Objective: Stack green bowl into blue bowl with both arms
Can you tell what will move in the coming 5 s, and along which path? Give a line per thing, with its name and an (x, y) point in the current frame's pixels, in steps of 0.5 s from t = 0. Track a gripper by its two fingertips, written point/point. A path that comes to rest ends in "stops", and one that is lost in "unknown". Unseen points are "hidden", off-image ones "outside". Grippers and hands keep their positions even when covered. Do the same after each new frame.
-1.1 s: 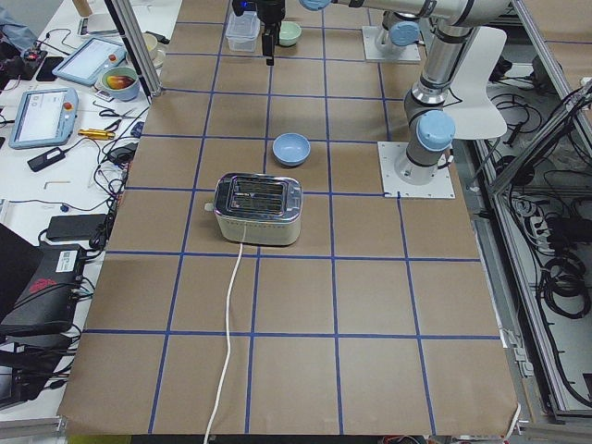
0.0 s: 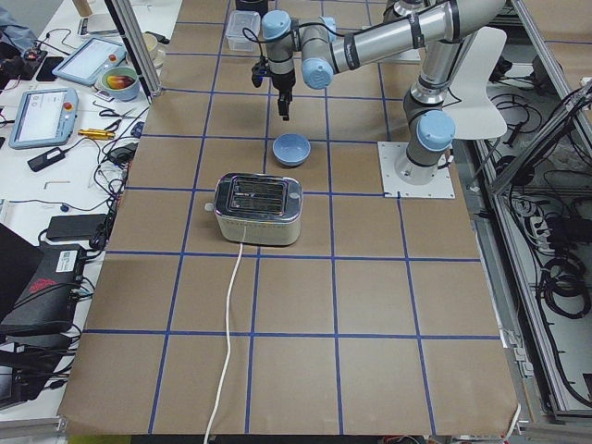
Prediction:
blue bowl: (291, 149) (291, 149) (289, 143) (282, 123) (275, 103) (273, 97) (271, 91) stops
right gripper: (286, 120)/(285, 115) (292, 133)/(292, 127) (294, 136)/(294, 130) (285, 114)/(285, 109) (276, 92)/(276, 89) (274, 87)/(274, 84) (272, 82)/(272, 79) (274, 90)/(273, 85) (276, 96)/(276, 89) (281, 95)/(281, 89) (281, 88)/(281, 82)

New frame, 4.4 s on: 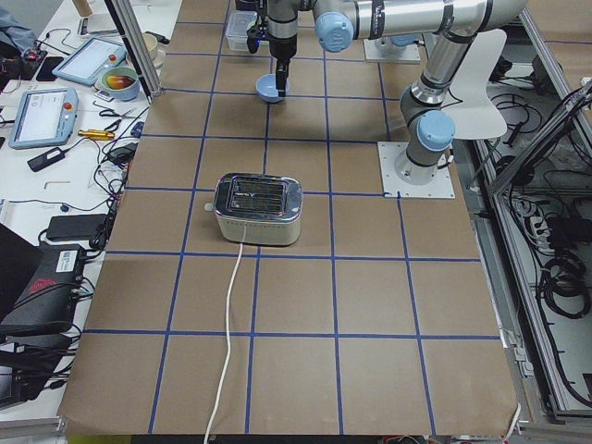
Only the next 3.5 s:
right gripper: (281, 96)/(281, 90) (281, 89)/(281, 83) (280, 82)/(280, 76) stops
left gripper: outside outside (271, 69)/(271, 66) (272, 66)/(272, 62) (274, 62)/(274, 57) stops

